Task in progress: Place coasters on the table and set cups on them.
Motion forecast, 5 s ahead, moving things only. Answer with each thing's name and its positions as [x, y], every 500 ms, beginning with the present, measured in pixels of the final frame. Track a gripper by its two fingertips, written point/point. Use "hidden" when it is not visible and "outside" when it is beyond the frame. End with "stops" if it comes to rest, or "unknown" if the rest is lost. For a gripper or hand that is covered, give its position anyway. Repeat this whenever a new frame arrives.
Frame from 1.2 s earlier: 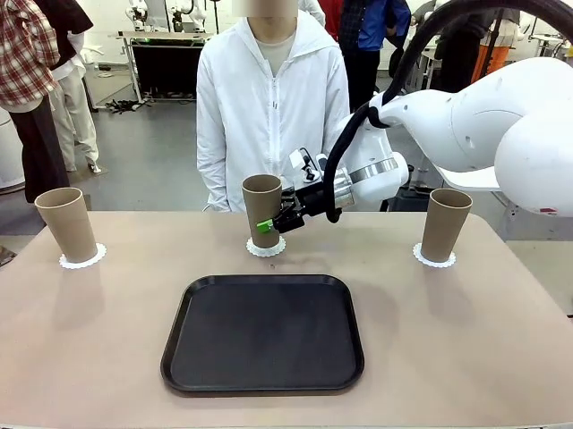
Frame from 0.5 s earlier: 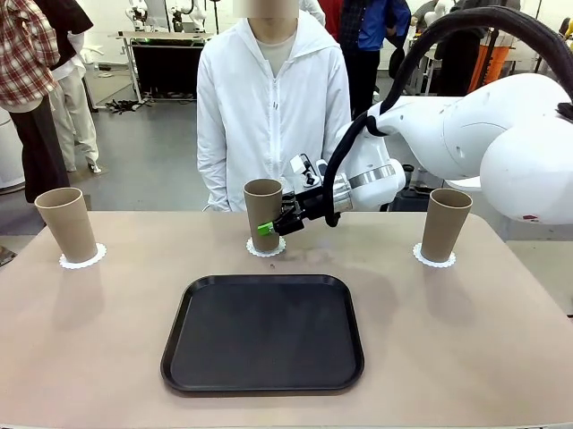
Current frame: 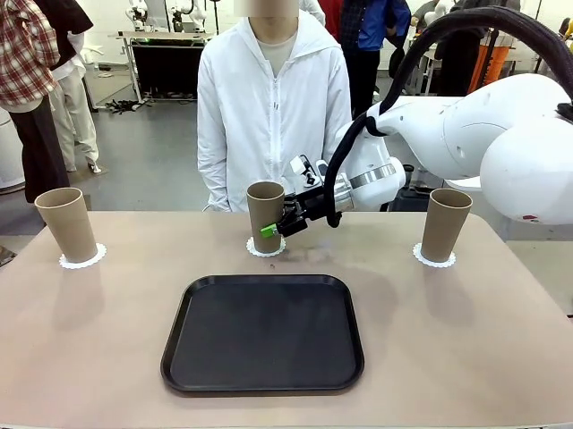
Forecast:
robot's right gripper: [261, 216]/[262, 233] [265, 221]/[265, 237] [274, 225]/[274, 241] [298, 220]/[293, 236] [354, 209]/[331, 223] [370, 203]/[335, 222] [369, 201]/[333, 219] [368, 201]/[332, 219] [369, 202]/[332, 219] [428, 205]/[399, 188] [483, 211]/[490, 175]

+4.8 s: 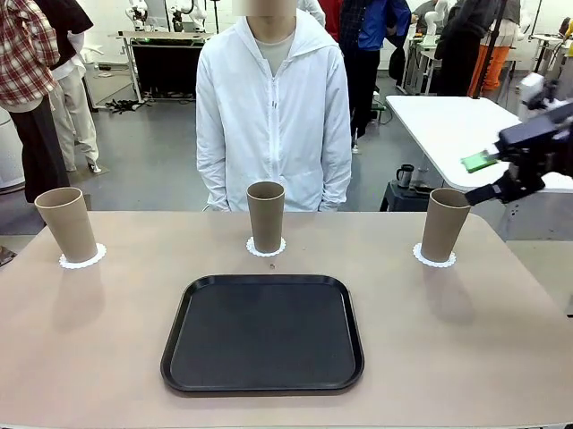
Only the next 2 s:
robot's right gripper: [468, 201]/[464, 169] [481, 226]/[490, 189] [488, 227]/[498, 189] stops

